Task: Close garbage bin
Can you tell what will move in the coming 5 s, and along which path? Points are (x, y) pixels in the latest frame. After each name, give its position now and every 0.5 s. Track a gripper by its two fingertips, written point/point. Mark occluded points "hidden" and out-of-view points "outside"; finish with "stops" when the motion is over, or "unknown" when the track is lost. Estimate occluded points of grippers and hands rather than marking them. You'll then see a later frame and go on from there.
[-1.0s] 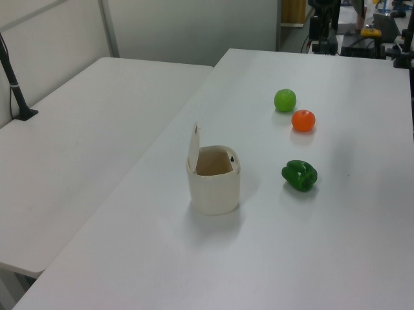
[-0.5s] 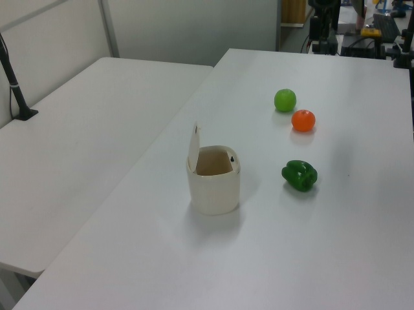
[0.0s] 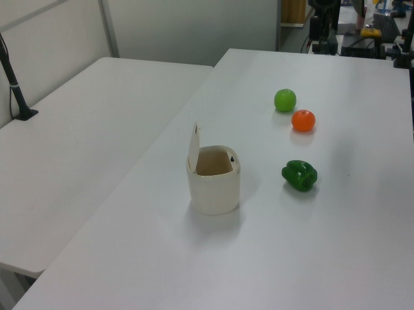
cream garbage bin lid: (194, 148) (194, 148) (194, 148) (194, 148) (194, 148) (194, 148) (194, 148) (194, 148) (197, 149) (204, 152) (209, 156)
gripper: (325, 38)/(317, 52) (325, 41)/(318, 52) (321, 49)/(321, 50) (306, 56)/(306, 56) (258, 71)/(258, 71) (212, 94)/(212, 94) (190, 115)/(190, 115) (186, 129)/(186, 129) (195, 130)/(195, 130) (208, 138)/(208, 138) (220, 145)/(220, 146)

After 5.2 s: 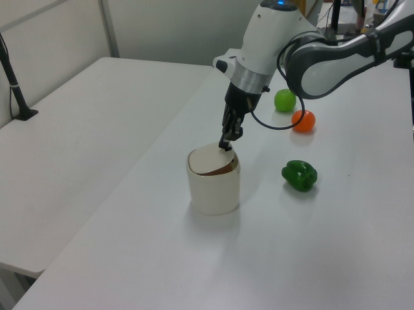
gripper: (223, 147)/(223, 147) (224, 149)/(224, 150) (226, 152)/(226, 152) (228, 156)/(228, 157) (228, 156)/(228, 157) (226, 144)/(226, 144) (262, 97)/(262, 98) (294, 67)/(294, 67) (312, 59)/(311, 60) (316, 51)/(309, 63) (317, 48)/(308, 62)

